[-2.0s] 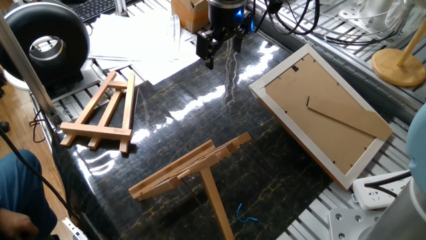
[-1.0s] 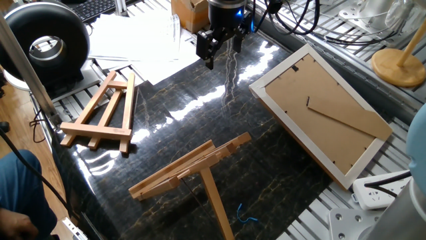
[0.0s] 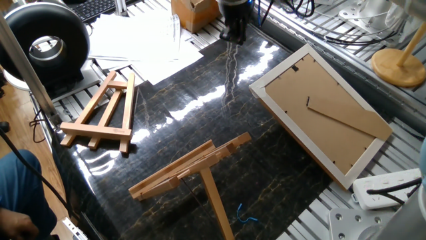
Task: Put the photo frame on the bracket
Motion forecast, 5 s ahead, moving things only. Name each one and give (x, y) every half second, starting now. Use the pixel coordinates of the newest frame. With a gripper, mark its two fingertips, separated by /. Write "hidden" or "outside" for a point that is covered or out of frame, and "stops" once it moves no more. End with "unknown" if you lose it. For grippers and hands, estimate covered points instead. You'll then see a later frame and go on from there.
gripper: (239, 38)/(239, 38) (233, 34)/(233, 34) (229, 33)/(229, 33) (233, 37)/(233, 36) (237, 48)/(237, 47) (241, 52)/(241, 52) (238, 57)/(238, 57) (230, 68)/(230, 68) (217, 81)/(217, 81) (217, 82)/(216, 82) (228, 67)/(227, 67)

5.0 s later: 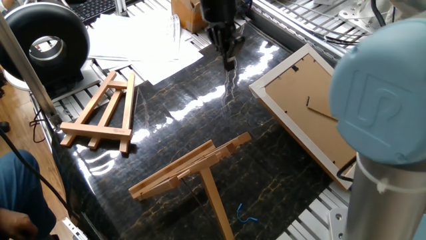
gripper: (227, 67)/(227, 67) (233, 61)/(233, 61) (234, 56)/(234, 56) (228, 57)/(228, 57) (231, 54)/(229, 53) (245, 45)/(241, 43) (253, 48)/(242, 44) (249, 50)/(249, 50) (248, 43)/(247, 43) (245, 45)/(244, 45) (249, 44)/(249, 44)

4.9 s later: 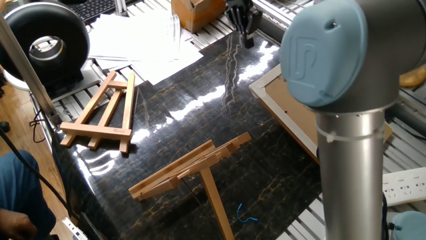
gripper: (247, 45)/(247, 45) (259, 41)/(253, 40) (262, 46)/(252, 44) (264, 48)/(254, 47) (270, 52)/(258, 51) (274, 58)/(263, 57) (278, 61)/(266, 60) (281, 64)/(269, 63) (283, 65)/(272, 65) (286, 65)/(275, 65) (284, 59)/(273, 60)

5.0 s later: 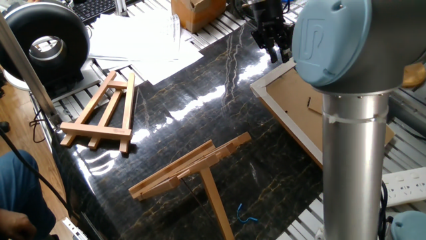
gripper: (284, 59)/(273, 60) (283, 60)/(273, 61) (283, 62)/(274, 63) (284, 65)/(274, 66) (284, 67)/(274, 68) (283, 68)/(274, 68) (283, 67)/(273, 67) (285, 67)/(275, 68) (283, 68)/(273, 69) (282, 71)/(271, 71) (283, 74)/(272, 74)

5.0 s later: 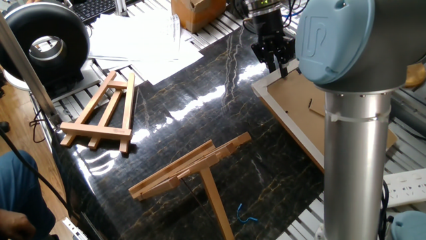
white-edged photo frame: (326, 113) (326, 114) (327, 114) (328, 113) (328, 113) (330, 112) (333, 111) (329, 108) (321, 103) (304, 95) (289, 90)
gripper: (283, 74)/(273, 74) (287, 73)/(276, 74) (291, 71)/(280, 72) (292, 72)/(282, 73) (293, 73)/(284, 75) (296, 75)/(289, 76) (296, 75)/(294, 75) (296, 70)/(295, 70) (291, 59)/(290, 59) (283, 46)/(283, 46) (278, 37)/(278, 37)

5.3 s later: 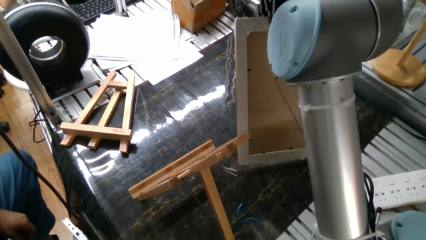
white-edged photo frame: (280, 89) (281, 86) (282, 82) (282, 77) (281, 73) (278, 69) (273, 65) (266, 65) (261, 66) (257, 66) (256, 65)
gripper: (277, 35)/(277, 35) (278, 31)/(277, 31) (279, 28)/(279, 28) (280, 26)/(279, 26) (276, 24)/(276, 24) (270, 22)/(270, 22) (263, 19)/(263, 18) (258, 19)/(258, 19) (253, 21)/(253, 21) (252, 19)/(252, 19) (249, 20)/(249, 19)

